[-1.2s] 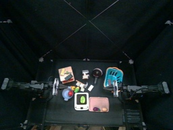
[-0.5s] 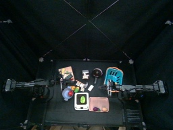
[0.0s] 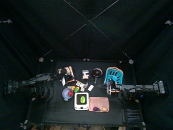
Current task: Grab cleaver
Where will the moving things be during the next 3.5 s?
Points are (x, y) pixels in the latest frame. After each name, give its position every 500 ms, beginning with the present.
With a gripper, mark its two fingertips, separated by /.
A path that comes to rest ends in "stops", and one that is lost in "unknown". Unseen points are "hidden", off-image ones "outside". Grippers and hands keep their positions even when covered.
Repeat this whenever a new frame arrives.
robot's left gripper: (74, 78)/(74, 79) (78, 75)/(78, 75) (78, 72)/(79, 73) (81, 75)/(86, 78) (82, 76)/(87, 78) (83, 75)/(88, 77) (82, 73)/(87, 75) (83, 73)/(86, 74)

